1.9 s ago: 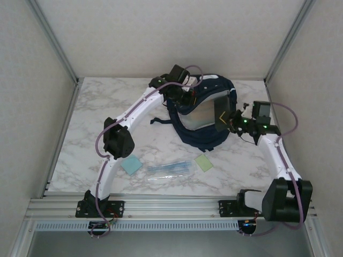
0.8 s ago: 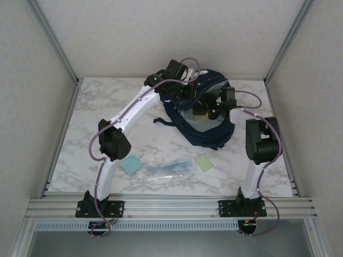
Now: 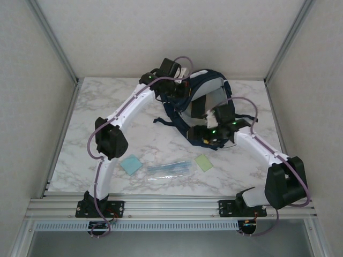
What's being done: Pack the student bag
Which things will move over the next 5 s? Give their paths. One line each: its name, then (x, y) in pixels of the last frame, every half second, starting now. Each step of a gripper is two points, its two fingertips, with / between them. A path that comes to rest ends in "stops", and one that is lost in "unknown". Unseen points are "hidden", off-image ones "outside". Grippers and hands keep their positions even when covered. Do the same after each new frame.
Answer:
clear packet of blue pens: (170, 170) (170, 170) (170, 170) (170, 171) (170, 170) (170, 169) (179, 158) (203, 136) (208, 128) (205, 118) (203, 116)
right gripper: (187, 133)/(190, 140) (165, 166)/(170, 173) (165, 173)/(169, 180) (167, 170)/(168, 179) (168, 171)/(169, 175) (168, 169)/(170, 172) (178, 157)/(180, 160) (203, 136)/(204, 138) (204, 117)/(206, 120) (200, 107)/(204, 113) (205, 121)/(209, 126)

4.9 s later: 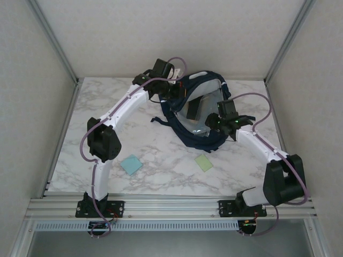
clear packet of blue pens: (204, 117) (203, 115) (199, 114) (195, 113) (192, 112) (192, 112) hidden hidden hidden hidden hidden
left gripper: (185, 96)/(183, 97) (186, 96)/(184, 97) (187, 97)/(185, 98) (188, 97)/(185, 98) (188, 97)/(186, 98) (188, 97)/(185, 98) (192, 108)/(190, 109) (180, 107)/(176, 111) (168, 107)/(162, 113) (165, 107)/(159, 112) (164, 107)/(160, 112)
right gripper: (206, 122)/(210, 127) (201, 118)/(205, 123) (198, 112)/(202, 117) (196, 106)/(199, 111) (193, 102)/(196, 107) (196, 100)/(200, 106) (210, 119)/(212, 125) (198, 125)/(200, 132) (185, 132)/(187, 139) (179, 132)/(181, 139) (165, 123)/(169, 131)

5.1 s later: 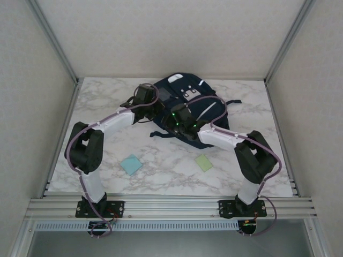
navy backpack: (191, 108) (191, 109) (191, 110) (191, 110) (189, 109) (186, 108) (183, 108) (181, 108) stops
left gripper: (164, 107)/(160, 112) (163, 110)/(159, 115) (163, 110)/(158, 116) (163, 111)/(156, 118) (160, 108)/(153, 117) (157, 103)/(149, 114) (154, 99)/(145, 111) (160, 105)/(151, 117) (167, 114)/(159, 125) (172, 119)/(163, 130) (172, 117)/(162, 130)
right gripper: (162, 121)/(167, 129) (162, 122)/(166, 130) (160, 117)/(164, 124) (169, 126)/(170, 132) (176, 130)/(176, 137) (181, 131)/(181, 139) (187, 133)/(187, 142) (185, 134)/(186, 142) (182, 133)/(183, 140) (180, 133)/(181, 139) (178, 131)/(180, 138)

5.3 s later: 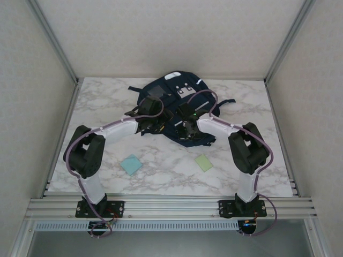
navy backpack: (180, 107) (176, 108) (175, 108) (172, 111) (164, 112) (161, 111) stops
left gripper: (172, 116)/(161, 130) (173, 123)/(166, 130) (168, 123)/(162, 129) (156, 121)/(152, 125) (145, 110)/(131, 129) (151, 123)/(143, 134) (153, 128)/(148, 135) (155, 126)/(149, 133) (155, 126)/(148, 134) (153, 126)/(145, 136) (142, 133)/(135, 141)
right gripper: (177, 130)/(180, 138) (173, 130)/(174, 135) (191, 131)/(191, 137) (196, 127)/(198, 132) (174, 131)/(175, 137) (165, 134)/(167, 141) (168, 129)/(172, 135) (177, 119)/(181, 125) (181, 116)/(184, 122) (185, 116)/(186, 124) (169, 114)/(170, 122)

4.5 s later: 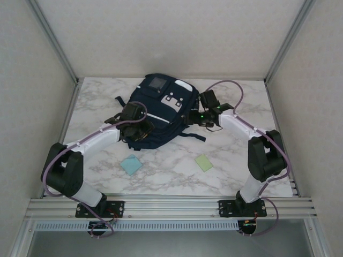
left gripper: (153, 126)/(145, 136) (142, 133)/(135, 141) (137, 137)/(130, 144) (140, 136)/(132, 144) (146, 128)/(138, 135) (155, 128)/(148, 134) (159, 130)/(152, 135) (162, 131)/(155, 137) (164, 132)/(157, 138) (160, 131)/(153, 137) (157, 129)/(150, 137)
right gripper: (185, 116)/(186, 124) (169, 114)/(170, 122) (158, 116)/(159, 124) (154, 125)/(154, 132) (168, 118)/(170, 124) (169, 116)/(169, 122) (168, 116)/(168, 122) (168, 117)/(169, 122) (167, 117)/(169, 122) (166, 115)/(169, 121) (165, 114)/(170, 120)

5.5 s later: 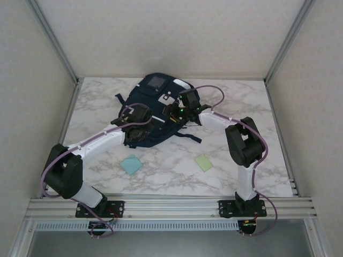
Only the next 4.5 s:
navy backpack: (156, 109) (156, 109) (156, 109) (167, 108) (168, 107) (167, 107) (167, 107) (167, 108) (168, 109) (171, 111)
left gripper: (153, 128)/(146, 136) (149, 127)/(141, 134) (145, 126)/(137, 132) (152, 117)/(144, 124) (163, 118)/(155, 125) (163, 126)/(154, 131) (163, 125)/(154, 130) (158, 126)/(149, 130) (151, 127)/(142, 131) (160, 128)/(154, 134)
right gripper: (163, 112)/(170, 119) (166, 111)/(169, 117) (168, 110)/(169, 115) (173, 112)/(175, 117) (172, 112)/(176, 117) (171, 111)/(176, 117) (171, 111)/(176, 118) (172, 111)/(177, 118) (172, 112)/(178, 118) (180, 106)/(186, 113)

